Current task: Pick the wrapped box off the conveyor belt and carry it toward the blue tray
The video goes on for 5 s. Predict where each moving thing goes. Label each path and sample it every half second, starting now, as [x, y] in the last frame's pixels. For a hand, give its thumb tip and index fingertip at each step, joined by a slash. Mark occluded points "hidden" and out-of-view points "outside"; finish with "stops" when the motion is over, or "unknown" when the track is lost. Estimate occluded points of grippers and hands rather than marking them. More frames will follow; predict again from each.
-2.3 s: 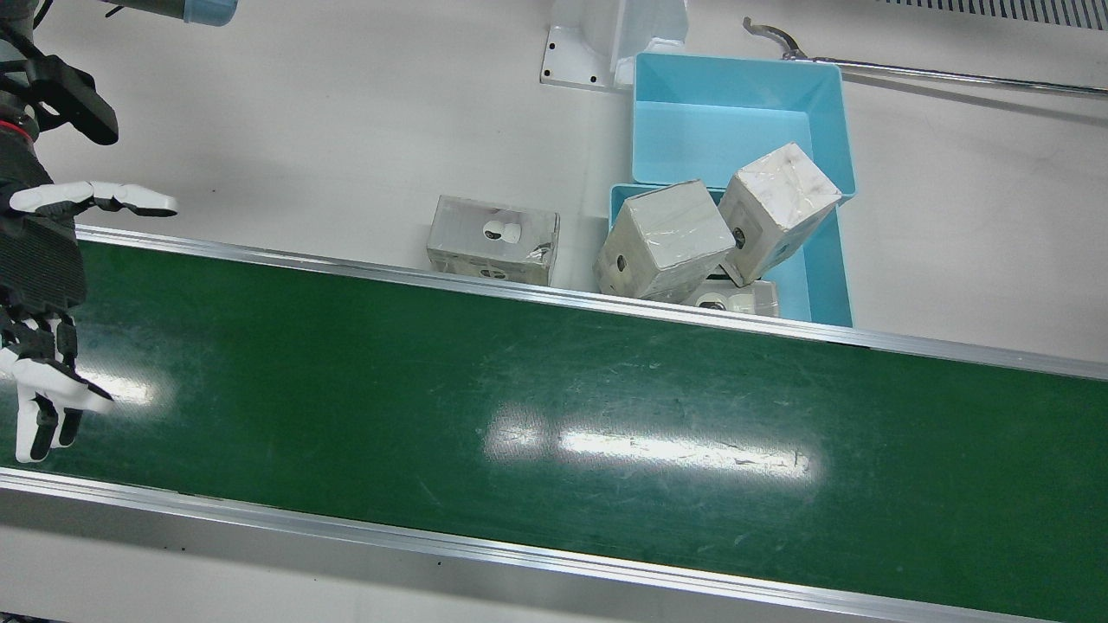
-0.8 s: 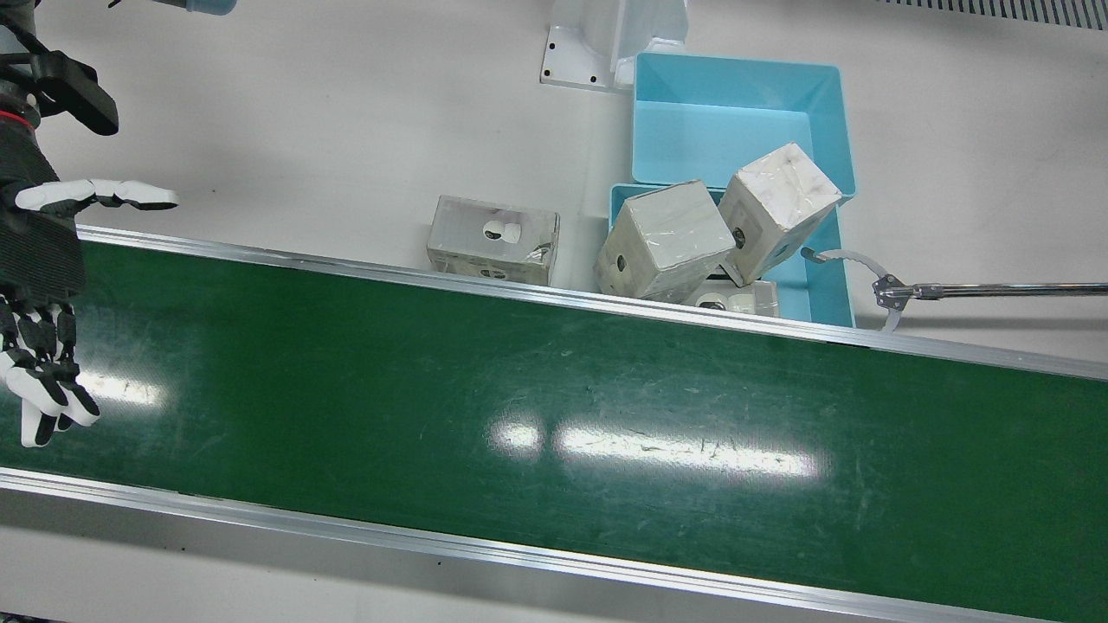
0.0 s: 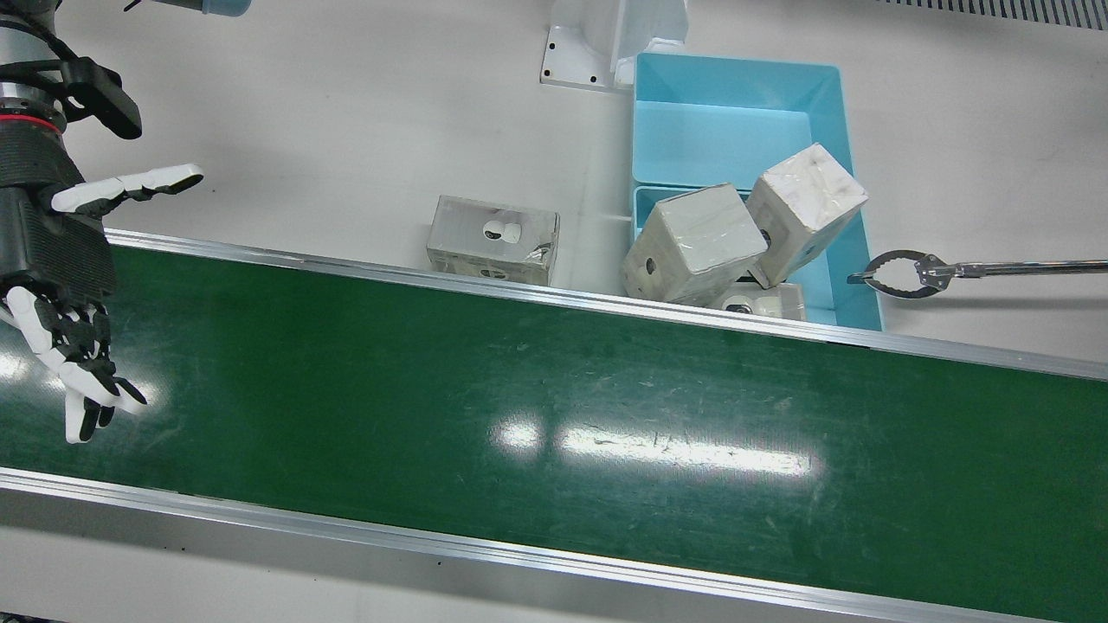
white plastic-wrapped box: hidden hidden hidden hidden [1105, 464] [1100, 461] [1091, 457] [1080, 451] [1066, 445] [1052, 438] [1037, 432]
light blue tray: [757, 268] [886, 266] [1016, 264] [1098, 263] hidden hidden hidden [1087, 154] stops
white printed box: [751, 305] hidden hidden hidden hidden hidden hidden [1092, 339] stops
metal reacher tool: [978, 270] hidden hidden hidden hidden hidden hidden hidden hidden hidden [814, 261]
five-fingered robot hand: [201, 173]/[142, 407] [215, 176]/[164, 403] [230, 178]/[185, 399] [240, 181]/[200, 396] [243, 183]/[202, 396] [244, 182]/[203, 396] [244, 180]/[203, 396] [246, 180]/[204, 396] [245, 176]/[204, 395] [244, 172]/[204, 394] [243, 167]/[204, 393]

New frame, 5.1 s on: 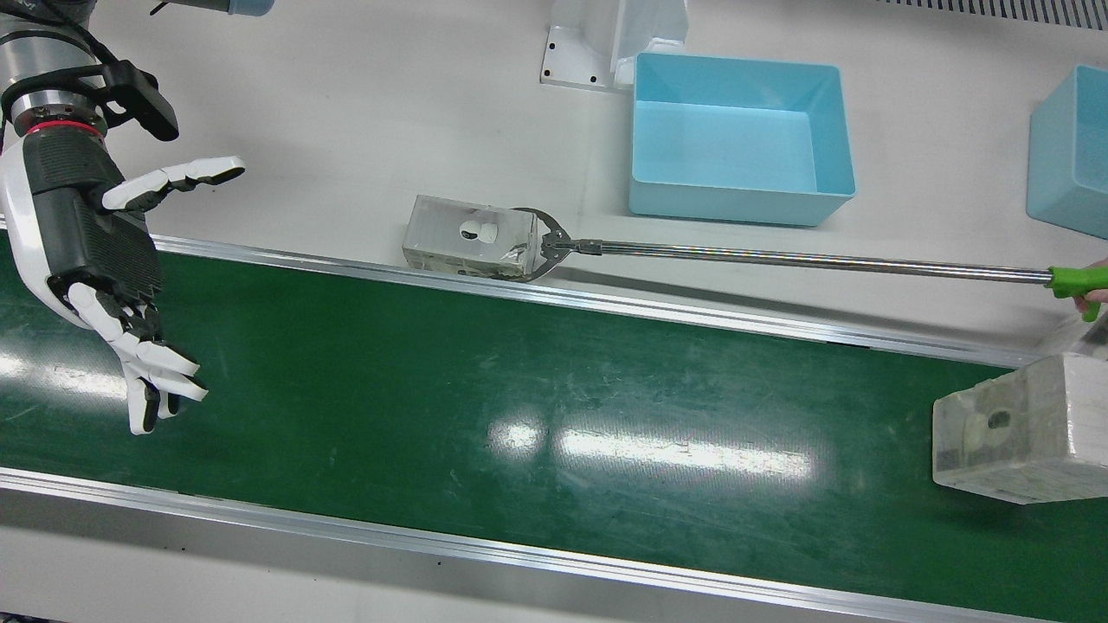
white plastic-wrapped box: [1035, 431] [1010, 425] [984, 420] [957, 415] [922, 410] [887, 406] [851, 400] [815, 395] [779, 389] [743, 384] [710, 378]
light blue tray: [741, 138] [741, 138] [741, 138] [741, 147] [742, 194] [743, 242] [743, 254] [743, 254] [747, 255] stops
metal reacher tool: [814, 261] [849, 206] [885, 151] [914, 114] [912, 167] [909, 219] [910, 206] [912, 171] [927, 162] [960, 162] [1088, 154]
five-fingered robot hand: [242, 166]/[204, 393] [242, 167]/[205, 392] [242, 169]/[205, 392] [244, 170]/[208, 391] [254, 174]/[217, 394] [264, 177]/[226, 396] [281, 192]/[246, 391] [301, 211]/[269, 384] [282, 222]/[242, 383] [254, 225]/[202, 384] [272, 194]/[222, 384]

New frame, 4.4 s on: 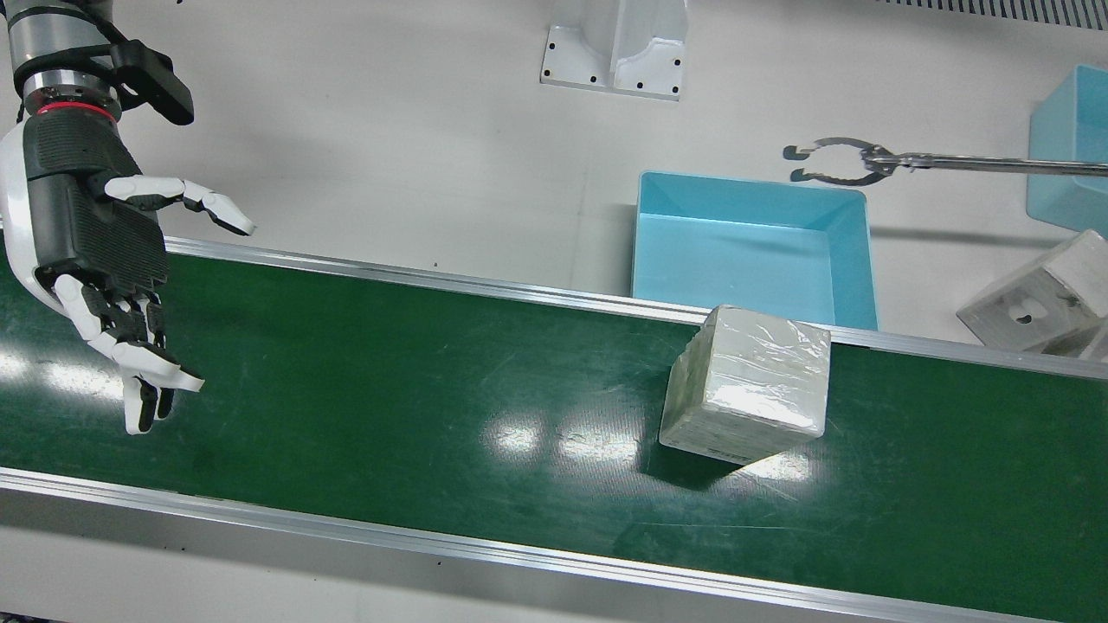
white plastic-wrapped box: [746, 384] [714, 379] [679, 374] [643, 369] [606, 364] [569, 359] [531, 354] [493, 350] [456, 345] [446, 325] [463, 290]
light blue tray: [1087, 154] [1087, 154] [1087, 154] [981, 144] [873, 133] [781, 125] stops
metal reacher tool: [945, 163] [1085, 154] [1092, 156] [1025, 149] [956, 141] [904, 121] [943, 43] [937, 69] stops
five-fingered robot hand: [253, 228]/[201, 384] [266, 193]/[215, 382] [326, 216]/[294, 403] [357, 228]/[331, 408] [387, 239]/[366, 413] [415, 252]/[399, 417] [433, 261]/[414, 418] [434, 210]/[419, 425] [453, 248]/[434, 429] [456, 254]/[444, 399] [443, 223]/[448, 335]

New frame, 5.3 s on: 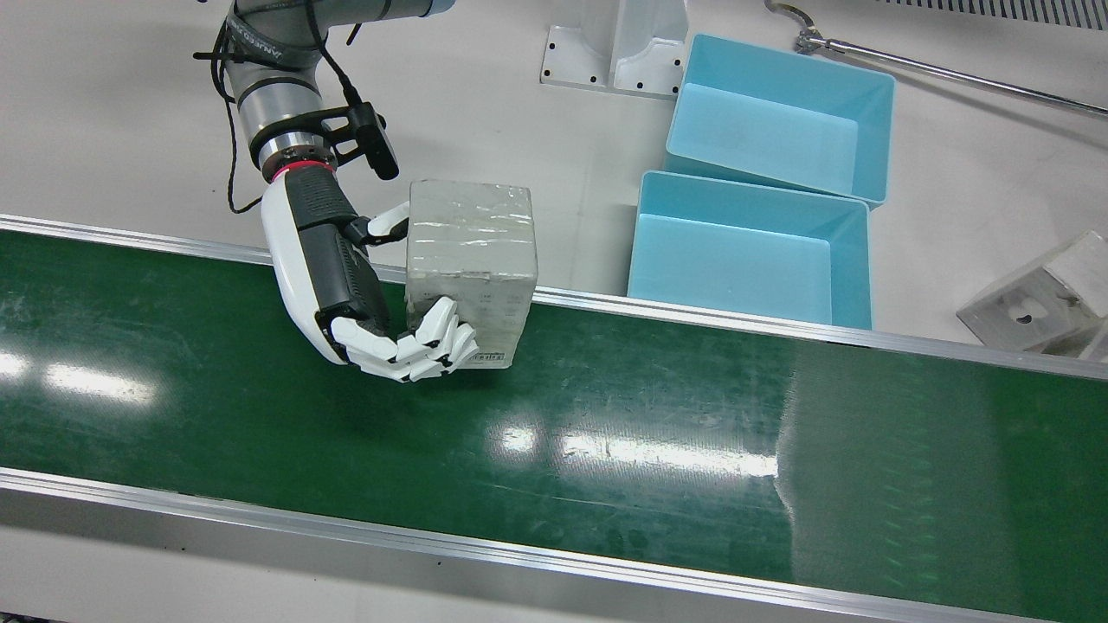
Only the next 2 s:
white plastic-wrapped box: [471, 272] [606, 235] [740, 199] [793, 214] [817, 239]
five-fingered robot hand: [436, 208]/[450, 303] [578, 174]/[595, 275] [720, 141]/[740, 247] [795, 126]/[830, 236] [843, 118]/[893, 232]

